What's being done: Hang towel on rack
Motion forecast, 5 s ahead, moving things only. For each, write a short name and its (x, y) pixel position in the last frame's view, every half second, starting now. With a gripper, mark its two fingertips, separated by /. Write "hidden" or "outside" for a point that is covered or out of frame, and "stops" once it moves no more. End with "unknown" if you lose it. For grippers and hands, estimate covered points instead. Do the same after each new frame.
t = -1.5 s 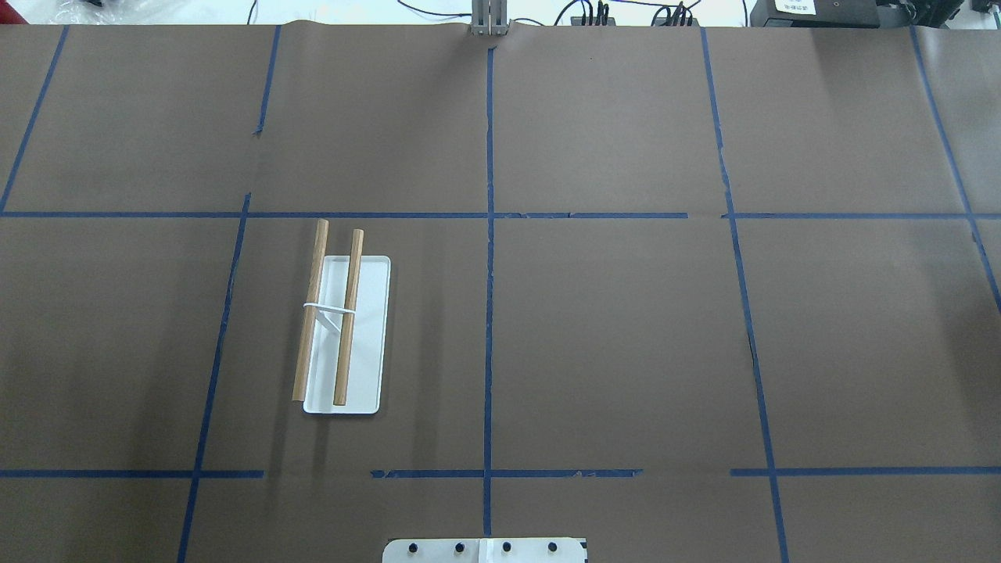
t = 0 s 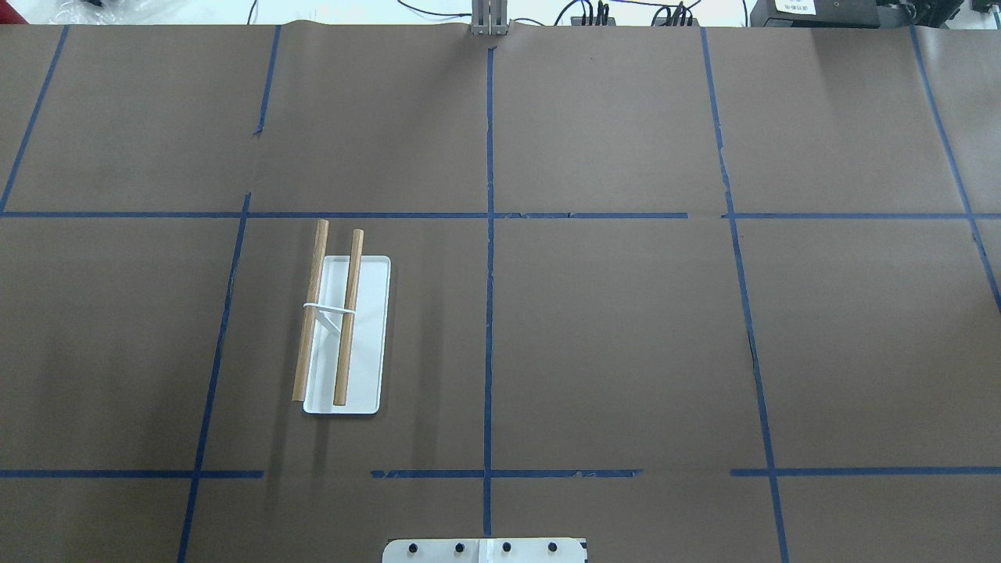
purple towel: hidden hidden hidden hidden hidden hidden (979, 54) (897, 49) (761, 81) (636, 114) (563, 148)
robot's left gripper: outside outside outside outside outside outside outside outside (47, 59)/(77, 20) (224, 79)/(252, 26) (344, 132)/(380, 81)
robot's right gripper: outside outside outside outside outside outside outside (866, 37)/(873, 33) (741, 69)/(747, 65) (634, 119)/(641, 116) (576, 151)/(583, 147)

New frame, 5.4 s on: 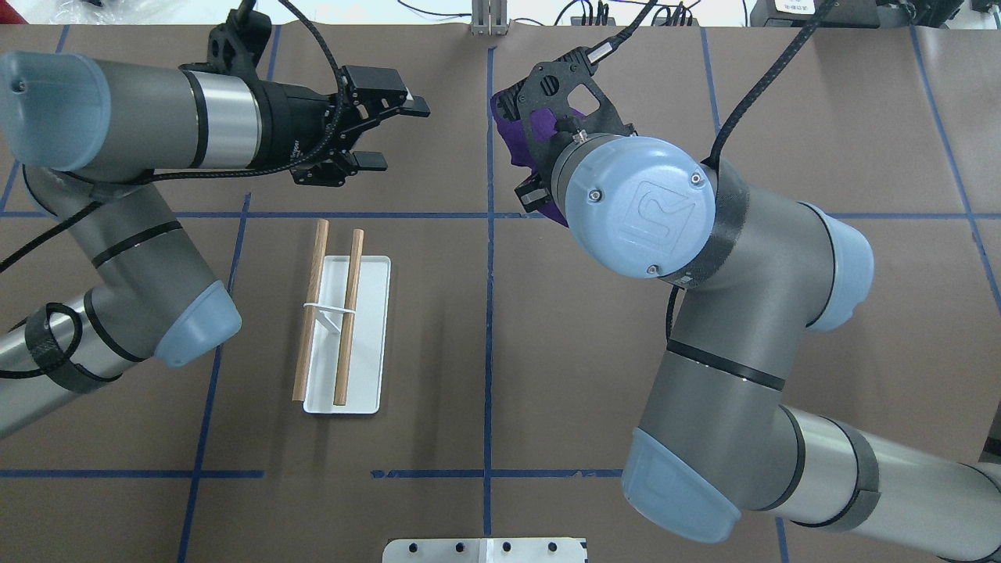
purple towel: (546, 158) (537, 166) (533, 173) (529, 180) (524, 187) (509, 194) (491, 201) (480, 204) (479, 203) (470, 220) (450, 258)
robot's left gripper: (410, 168)/(452, 120) (464, 188)/(511, 143) (470, 185)/(515, 143) (478, 180)/(513, 148) (493, 174)/(498, 169) (486, 164)/(487, 162) (478, 155)/(479, 154) (475, 151)/(476, 150) (477, 129)/(478, 127) (481, 155)/(483, 153) (425, 175)/(426, 173)
robot's right gripper: (557, 165)/(564, 161) (551, 170)/(557, 166) (541, 187)/(547, 183) (534, 201)/(540, 197) (535, 202)/(542, 198) (533, 209)/(551, 197) (520, 230)/(584, 189) (578, 243)/(650, 198) (704, 233)/(777, 186) (829, 196)/(902, 154) (938, 199)/outside

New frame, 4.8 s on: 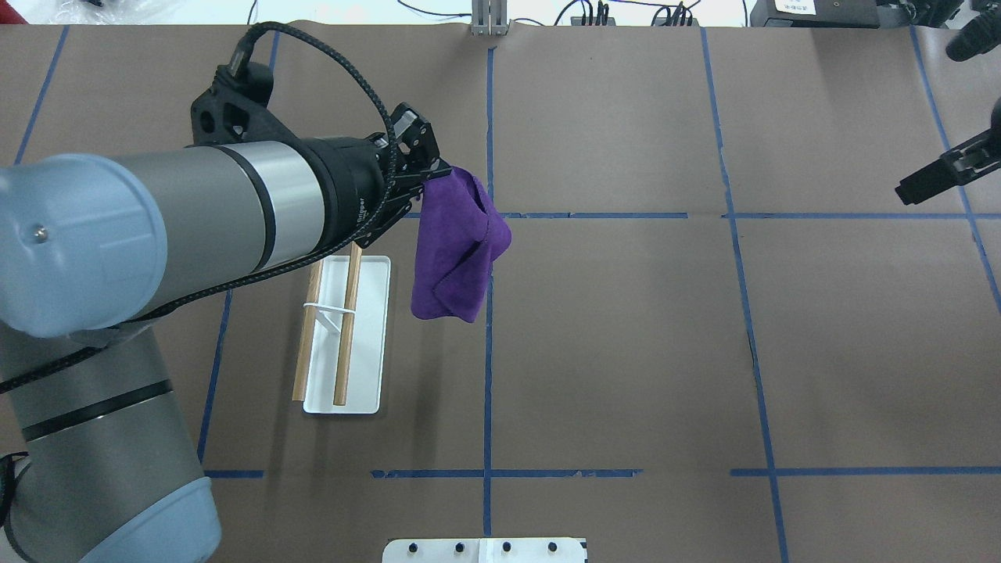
purple towel: (457, 247) (437, 277) (415, 300) (376, 307) (339, 310) (332, 310) stops
robot's left gripper: (448, 167)/(449, 165) (399, 195)/(400, 193) (400, 241)/(401, 239) (316, 262)/(316, 260) (260, 264)/(260, 262) (253, 269)/(253, 267) (235, 290)/(251, 255) (180, 281)/(224, 231) (104, 237)/(169, 210) (7, 184)/(81, 181) outside
robot's right gripper: (902, 194)/(973, 158) (972, 214)/outside (976, 218)/outside (980, 220)/outside (985, 214)/outside (992, 214)/outside outside outside outside outside outside

